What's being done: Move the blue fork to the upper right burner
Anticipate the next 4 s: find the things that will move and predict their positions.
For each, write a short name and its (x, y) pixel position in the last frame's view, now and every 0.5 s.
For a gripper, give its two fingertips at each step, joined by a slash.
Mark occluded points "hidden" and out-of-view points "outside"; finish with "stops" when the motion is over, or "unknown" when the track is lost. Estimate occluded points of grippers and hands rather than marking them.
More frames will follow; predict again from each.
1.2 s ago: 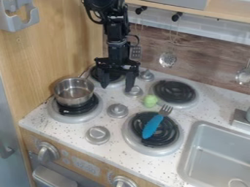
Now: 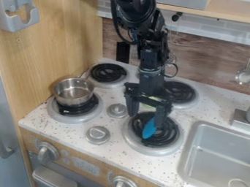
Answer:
blue-handled fork: (157, 122) (157, 122) (156, 122) (159, 115) (162, 100) (166, 78) (168, 80) hidden hidden
green ball: (150, 101) hidden hidden hidden hidden (150, 101) (150, 101) (148, 103) (144, 105)
black robot gripper: (132, 116)/(159, 126) (136, 127)/(162, 135) (138, 134)/(152, 140) (142, 128)/(156, 134) (147, 113)/(160, 119) (152, 91)/(164, 96) (156, 92)/(167, 96) (156, 100)/(171, 105) (152, 103)/(173, 110)

